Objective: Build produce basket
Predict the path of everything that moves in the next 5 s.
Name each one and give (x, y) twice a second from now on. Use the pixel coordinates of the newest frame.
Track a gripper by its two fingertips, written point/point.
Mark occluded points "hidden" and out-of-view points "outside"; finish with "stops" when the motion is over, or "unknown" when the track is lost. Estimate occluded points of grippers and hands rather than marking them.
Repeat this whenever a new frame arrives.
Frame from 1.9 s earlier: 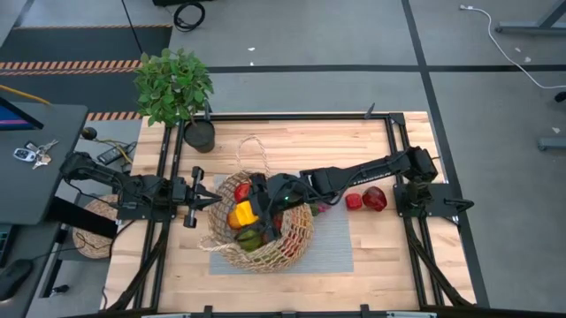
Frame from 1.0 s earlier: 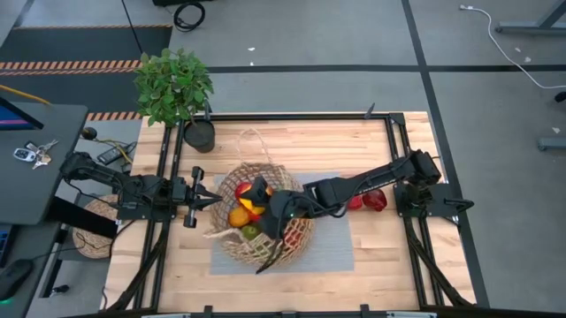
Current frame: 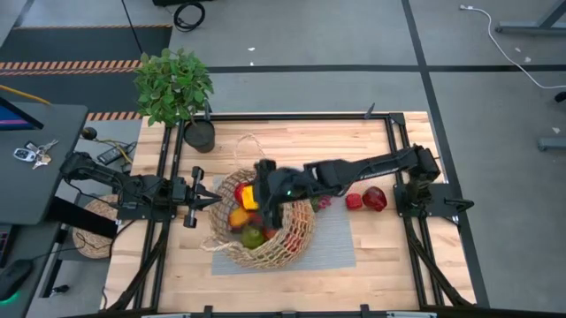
yellow bell pepper: (251, 197) (253, 199) (258, 202) (259, 202) (255, 204) (251, 212) (257, 222) (261, 242) (256, 252) stops
right gripper: (245, 185)/(249, 211) (248, 189)/(247, 213) (254, 190)/(250, 213) (254, 190)/(251, 213) (252, 192)/(247, 214) (248, 200)/(243, 220) (249, 197)/(246, 219) (254, 181)/(252, 203) (272, 165)/(266, 185) (300, 161)/(290, 183) (320, 156)/(310, 180)

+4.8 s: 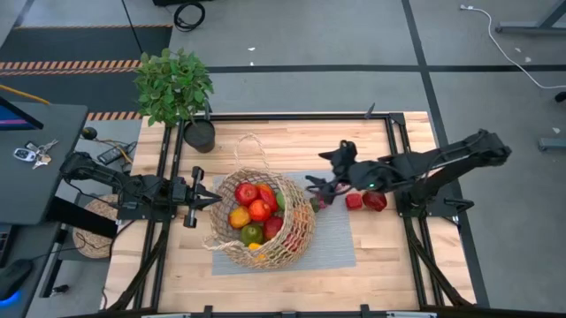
right gripper: (318, 155)/(306, 178) (323, 159)/(317, 184) (328, 162)/(325, 189) (332, 146)/(325, 170) (331, 138)/(325, 161) (333, 141)/(327, 162) (335, 144)/(329, 163) (342, 173)/(337, 194) (352, 186)/(347, 203) (351, 187)/(347, 206) (351, 188)/(347, 208)

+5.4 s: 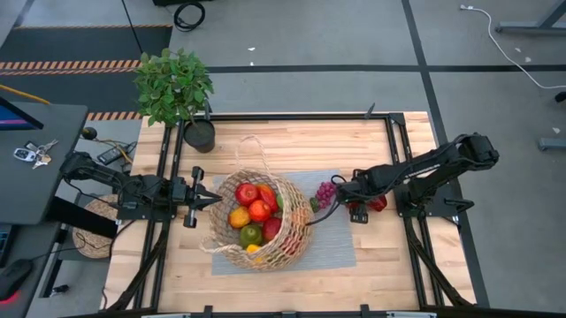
small red apple: (354, 201) (354, 201) (354, 200) (340, 194) (324, 186) (307, 178) (306, 169) (303, 163) (297, 156) (292, 157) (287, 161)
right gripper: (350, 189)/(348, 210) (350, 191)/(348, 210) (350, 190)/(348, 208) (336, 184)/(335, 202) (318, 176)/(320, 195) (300, 168)/(305, 188) (296, 162)/(308, 176) (295, 154)/(306, 170) (292, 145)/(292, 167) (291, 148)/(284, 169) (289, 153)/(280, 171)

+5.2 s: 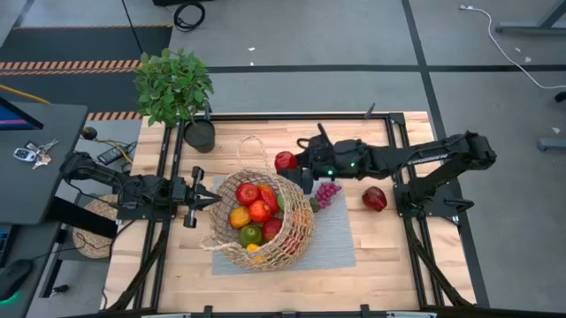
small red apple: (286, 163) (278, 174) (269, 181) (264, 185) (254, 199) (252, 206) (241, 198) (242, 201) (253, 208) (255, 213) (236, 231)
right gripper: (288, 155)/(278, 171) (282, 167)/(270, 183) (272, 172)/(262, 192) (268, 175)/(259, 197) (256, 189)/(249, 211) (253, 195)/(247, 217) (245, 188)/(236, 210) (246, 192)/(239, 213) (253, 198)/(249, 220) (253, 198)/(250, 223) (279, 174)/(273, 197)

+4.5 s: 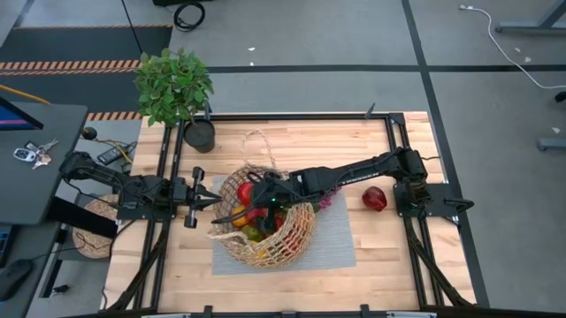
small red apple: (255, 213) (236, 231) (232, 234) stops
large dark red apple: (374, 199) (374, 199) (374, 199) hidden (374, 199) hidden hidden (366, 199) (323, 185) (311, 179) (302, 163)
right gripper: (253, 198)/(250, 223) (279, 174)/(273, 197) (318, 186)/(310, 207) (356, 187)/(348, 207) (371, 187)/(364, 208) (375, 189)/(368, 208) (376, 189)/(369, 208) (366, 187)/(358, 208) (322, 173)/(311, 196) (307, 164)/(299, 189) (296, 147)/(291, 173)

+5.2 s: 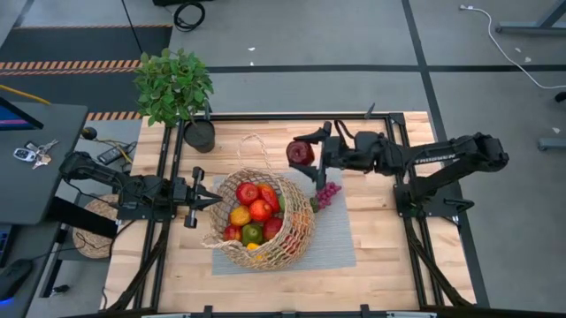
large dark red apple: (300, 154) (282, 157) (272, 164) (270, 172) (269, 178) (269, 184) (264, 187) (256, 172) (243, 181) (239, 197) (245, 208)
right gripper: (294, 139)/(288, 164) (274, 143)/(272, 169) (263, 152)/(265, 178) (259, 159)/(264, 186) (257, 172)/(266, 190) (255, 186)/(270, 192) (250, 183)/(263, 203) (246, 159)/(250, 188) (234, 167)/(236, 197) (231, 185)/(234, 213) (237, 196)/(242, 222)

